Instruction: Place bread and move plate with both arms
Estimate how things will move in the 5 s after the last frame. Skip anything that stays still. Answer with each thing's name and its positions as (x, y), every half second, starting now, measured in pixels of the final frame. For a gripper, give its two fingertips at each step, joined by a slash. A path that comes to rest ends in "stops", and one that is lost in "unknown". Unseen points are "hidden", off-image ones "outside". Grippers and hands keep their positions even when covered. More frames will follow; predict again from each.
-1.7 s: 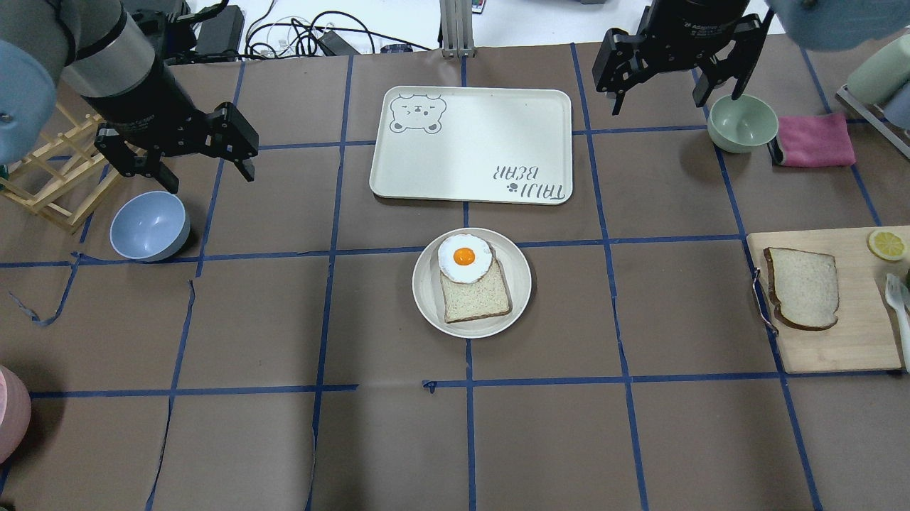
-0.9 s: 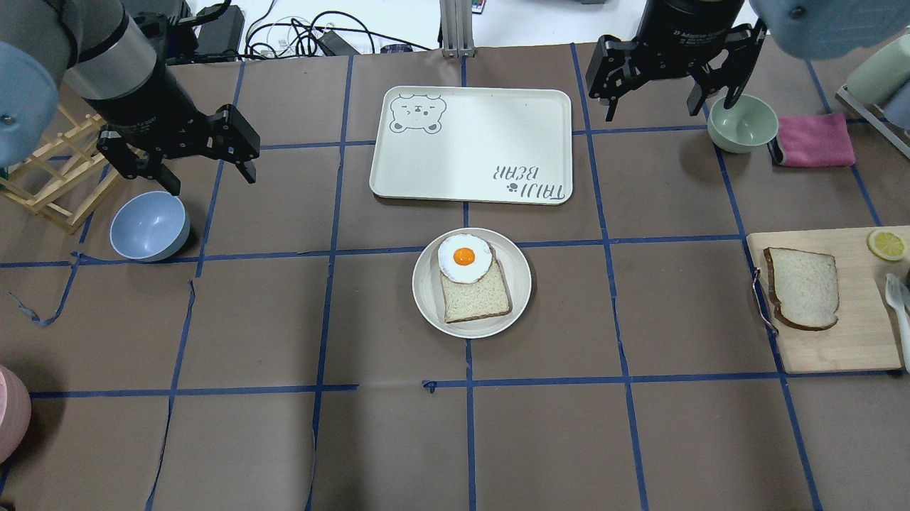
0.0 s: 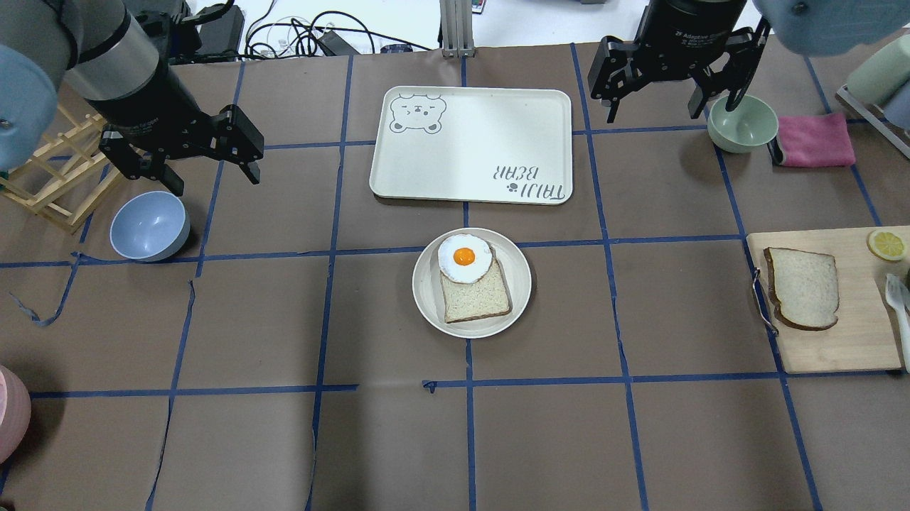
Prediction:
robot's right gripper: (612, 116)/(688, 113) (622, 129)/(698, 126) (694, 155)/(771, 152) (744, 203)/(814, 201) (755, 246)/(816, 245) (753, 263)/(801, 261) (760, 274)/(804, 272) (763, 283)/(795, 281) (772, 287)/(780, 287) (777, 286)/(781, 286) (788, 280)/(793, 279)

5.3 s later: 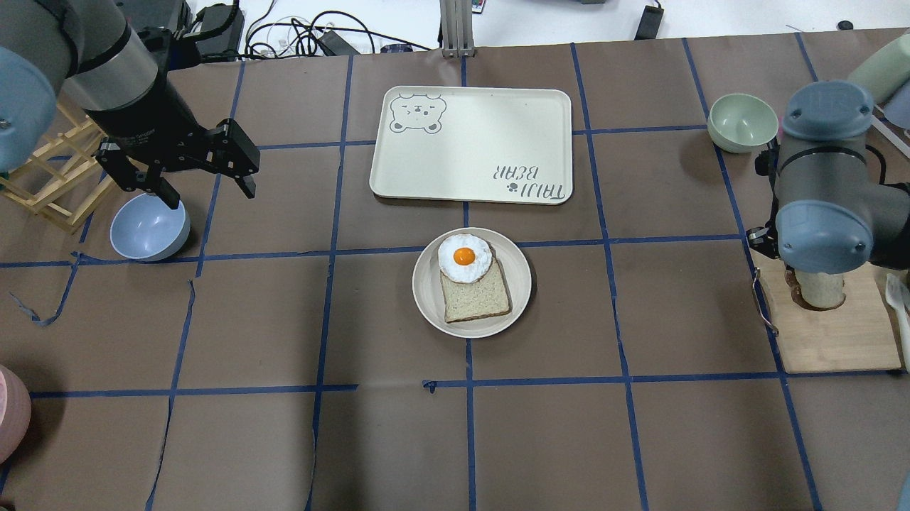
dark-crusted bread slice: (816, 271) (754, 259) (618, 265) (496, 270) (485, 274) (478, 277) stops
robot's left gripper: (179, 204)/(250, 193) (179, 206)/(249, 195) (181, 212)/(251, 202) (182, 215)/(251, 205) (182, 216)/(251, 206) (181, 213)/(251, 205) (184, 211)/(253, 203) (199, 209)/(265, 200) (296, 229)/(353, 221) (360, 257)/(411, 251) (386, 274)/(426, 272)
robot's right gripper: (790, 265)/(794, 265) (754, 221)/(759, 220) (587, 218)/(591, 217) (475, 265)/(479, 264) (460, 272)/(464, 271) (449, 261)/(462, 259) (454, 215)/(510, 208) (560, 145)/(630, 136) (608, 113)/(684, 101) (643, 93)/(720, 80) (643, 85)/(720, 72)

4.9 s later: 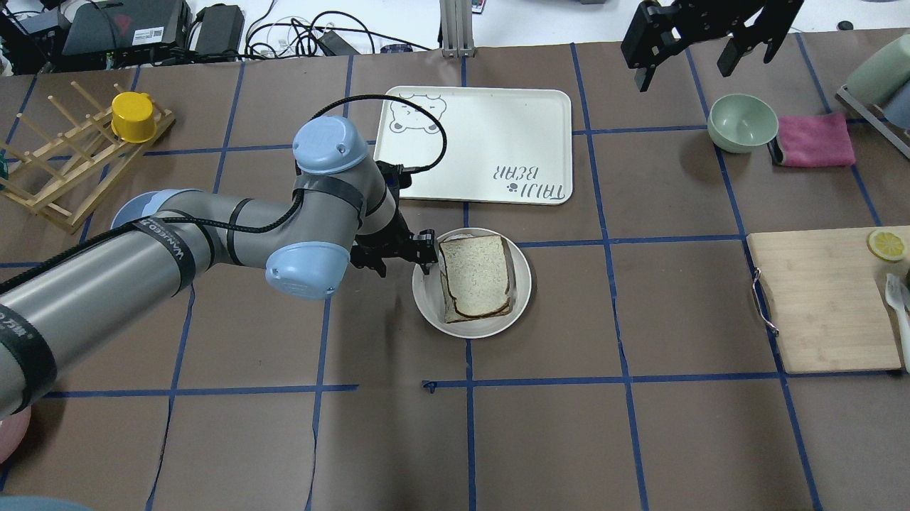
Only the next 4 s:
dark-crusted bread slice: (476, 275) (475, 270) (474, 266) (475, 223) (474, 165) (479, 136) (483, 126) stops
round white plate: (472, 282) (470, 278) (468, 274) (465, 233) (464, 177) (472, 148) (479, 137) stops
square bread slice: (475, 285) (473, 280) (471, 275) (468, 236) (468, 181) (476, 151) (481, 141) stops
fried egg: hidden hidden hidden (459, 203) (458, 154) (466, 127) stops
robot's left gripper: (382, 272)/(425, 268) (395, 282)/(426, 281) (411, 271)/(414, 270) (408, 228)/(410, 228) (404, 175)/(406, 174) (419, 135)/(421, 135) (424, 139)/(427, 138) (395, 130)/(428, 119) (307, 117)/(360, 105)

